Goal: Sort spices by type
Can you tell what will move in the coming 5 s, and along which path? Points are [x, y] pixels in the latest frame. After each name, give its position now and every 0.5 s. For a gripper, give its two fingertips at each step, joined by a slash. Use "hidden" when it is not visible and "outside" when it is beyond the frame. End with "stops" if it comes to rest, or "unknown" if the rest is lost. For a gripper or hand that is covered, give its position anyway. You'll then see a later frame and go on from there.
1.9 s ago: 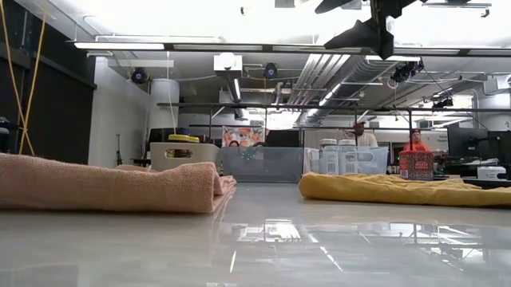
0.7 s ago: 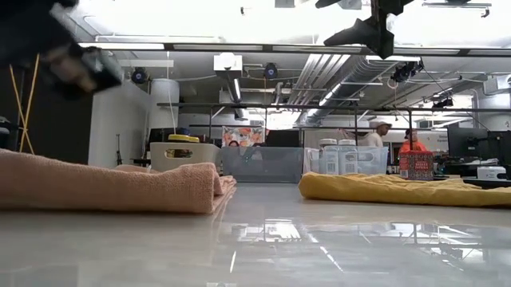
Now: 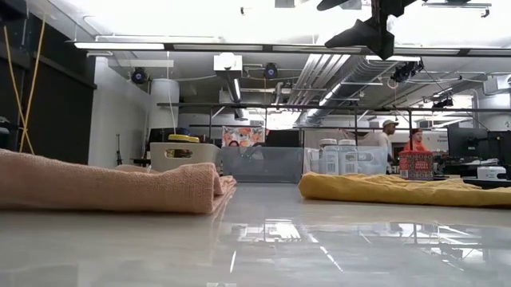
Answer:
smoked paprika tin with red lid: hidden [51, 142] [149, 149] [279, 160] [274, 162] stops
robot's left gripper: outside outside [180, 95]/[180, 95] [266, 133]/[266, 133] [264, 146]/[264, 146] [280, 127]/[280, 127] [290, 94]/[295, 88] [281, 107]/[301, 89] [254, 127]/[283, 108] [258, 125]/[286, 115] [262, 143]/[293, 136]
robot's right gripper: [319, 13]/[326, 46] [319, 12]/[326, 46] [320, 10]/[327, 45] [320, 10]/[327, 45] [319, 11]/[327, 46] [315, 6]/[323, 40] outside/[319, 31] outside/[343, 9] outside/[350, 25] stops

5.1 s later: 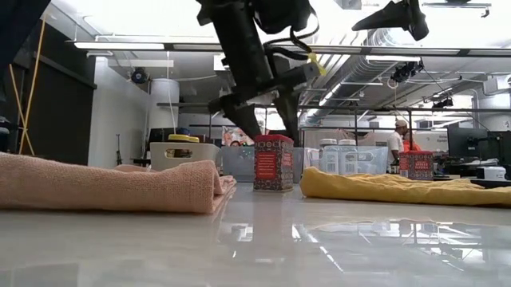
smoked paprika tin with red lid: [273, 163] [270, 163] [255, 85] [247, 109] [237, 130] [241, 151] [239, 154] [240, 165] [240, 169] stops
robot's left gripper: [262, 145]/[293, 139] [260, 155]/[287, 153] [251, 82]/[261, 81] [235, 119]/[243, 115] [233, 126]/[246, 123] [238, 147]/[252, 144] [233, 148]/[249, 145] [234, 147]/[252, 144] [246, 112]/[261, 108] [237, 70]/[246, 55] [227, 41]/[233, 22]
robot's right gripper: outside/[352, 28] outside/[352, 29] [340, 0]/[352, 28] [335, 17]/[351, 40] [332, 31]/[348, 52] [328, 35]/[343, 54] [328, 37]/[344, 57] [328, 38]/[344, 58] [342, 56]/[359, 69] [397, 115]/[397, 115] [416, 138]/[416, 138]

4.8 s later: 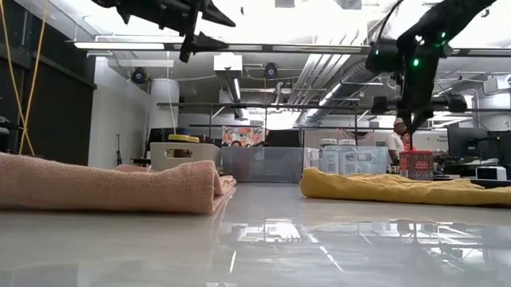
smoked paprika tin with red lid: [416, 167] [414, 167] [414, 166] [418, 163] [404, 163] [398, 163] [390, 163] [382, 163] [324, 163] [267, 163] [244, 163]
robot's left gripper: [229, 47]/[235, 28] [227, 41]/[233, 21] [226, 44]/[232, 25] [226, 44]/[232, 26] [226, 45]/[232, 25] [226, 45]/[232, 25] [225, 45]/[232, 26] [225, 45]/[232, 25] [225, 45]/[232, 26] [222, 55]/[228, 37] [227, 89]/[219, 85]
robot's right gripper: [409, 134]/[409, 134] [414, 148]/[414, 148] [409, 150]/[409, 150] [411, 145]/[411, 145] [325, 135]/[325, 135] [424, 119]/[424, 119] [436, 141]/[436, 141] [396, 157]/[396, 157] [327, 165]/[327, 165] [255, 144]/[255, 144] [319, 73]/[319, 73]

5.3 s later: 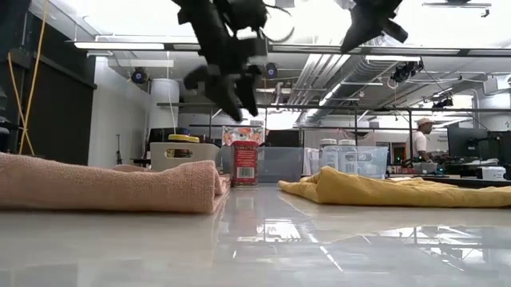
smoked paprika tin with red lid: [244, 163] [244, 163] [244, 163] [251, 164] [264, 164] [267, 164] [267, 164] [272, 164] [278, 164] stops
folded yellow cloth: [400, 191] [400, 191] [400, 191] [400, 191] [400, 191] [400, 191] [400, 191] [406, 191] [414, 192] stops
robot's left gripper: [254, 115]/[239, 120] [249, 111]/[242, 111] [245, 133]/[245, 133] [249, 146]/[249, 146] [268, 142]/[268, 142] [269, 110]/[269, 110] [267, 140]/[267, 140] [257, 155]/[257, 155] [284, 141]/[284, 141] [273, 105]/[273, 105] [276, 132]/[276, 132]
robot's right gripper: [342, 53]/[342, 53] [353, 58]/[353, 58] [355, 59]/[355, 59] [355, 59]/[355, 59] [355, 59]/[355, 59] [355, 59]/[355, 59] [356, 59]/[356, 59] [357, 60]/[357, 60] [358, 61]/[358, 61] [338, 47]/[338, 47] [299, 134]/[299, 134]

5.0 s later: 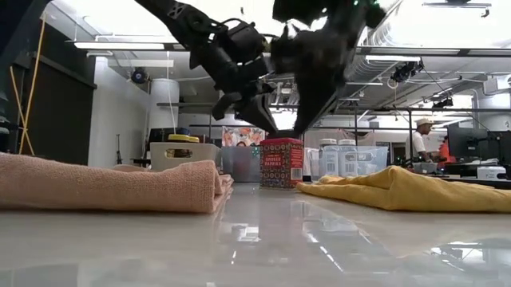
smoked paprika tin with red lid: [281, 163] [280, 164] [279, 164] [278, 165] [276, 165] [276, 165] [276, 165] [276, 165] [278, 159] [280, 132] [256, 122]
robot's left gripper: [276, 132]/[276, 132] [283, 144]/[283, 144] [264, 157]/[264, 157] [263, 158]/[263, 158] [241, 143]/[241, 144] [276, 92]/[274, 89] [286, 117]/[286, 115] [283, 139]/[282, 136] [279, 154]/[277, 153] [287, 100]/[292, 97] [255, 119]/[265, 114]
robot's right gripper: [299, 134]/[299, 134] [292, 154]/[292, 154] [299, 154]/[299, 154] [302, 151]/[302, 151] [318, 120]/[318, 120] [355, 80]/[355, 80] [360, 74]/[360, 74] stops

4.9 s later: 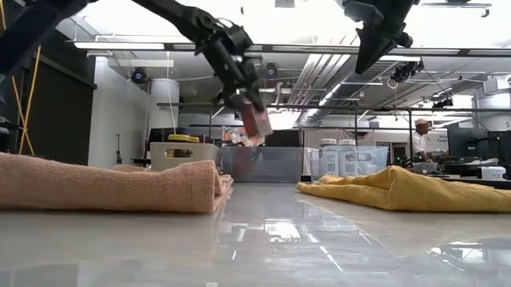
smoked paprika tin with red lid: [255, 119] [258, 135] [257, 150] [266, 164] [274, 169] [275, 169] [275, 169] [275, 169] [256, 169] [243, 169] [243, 169]
robot's left gripper: [253, 113]/[263, 108] [260, 132]/[272, 127] [249, 141]/[262, 139] [248, 141]/[269, 137] [247, 79]/[259, 76] [219, 52]/[219, 52] [213, 49]/[213, 49] [212, 51]/[212, 51] [212, 51]/[212, 51] [212, 51]/[212, 51] [165, 112]/[165, 112]
robot's right gripper: [359, 74]/[359, 74] [358, 74]/[358, 74] [358, 73]/[358, 73] [357, 73]/[357, 73] [304, 72]/[304, 72] [284, 124]/[284, 124] [290, 149]/[290, 149] [291, 152]/[291, 152] [272, 150]/[272, 150] [265, 144]/[265, 144] [283, 114]/[283, 114]

